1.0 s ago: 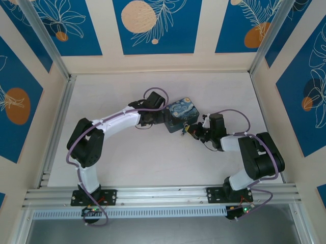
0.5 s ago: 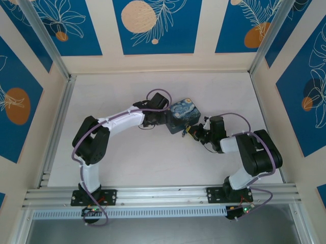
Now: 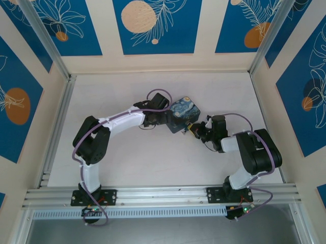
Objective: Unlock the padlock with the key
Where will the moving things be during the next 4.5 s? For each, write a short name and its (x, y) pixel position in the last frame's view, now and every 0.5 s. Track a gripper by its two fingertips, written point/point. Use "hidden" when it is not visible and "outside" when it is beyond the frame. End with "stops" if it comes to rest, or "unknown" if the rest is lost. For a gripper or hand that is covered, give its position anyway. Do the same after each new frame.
Starry Night tin box: (182, 115) (182, 113) (182, 110) (182, 109) (181, 108) (175, 106) (169, 105) stops
small blue padlock with key: (186, 129) (190, 124) (193, 118) (196, 115) stops
robot's left gripper: (152, 122)/(169, 119) (153, 122)/(170, 119) (152, 124)/(169, 121) (150, 128)/(167, 125) (146, 122)/(164, 120) (139, 117)/(157, 114) (112, 107)/(132, 105) (88, 117)/(107, 116) (95, 121)/(113, 121) (97, 117)/(114, 118)
robot's right gripper: (190, 127)/(190, 127) (191, 123)/(191, 124) (195, 117)/(195, 118) (200, 118)/(200, 119) (201, 117)/(201, 117) (181, 110)/(181, 111) (203, 95)/(215, 105) (221, 107)/(239, 114) (216, 116)/(233, 119) (208, 115)/(225, 115)

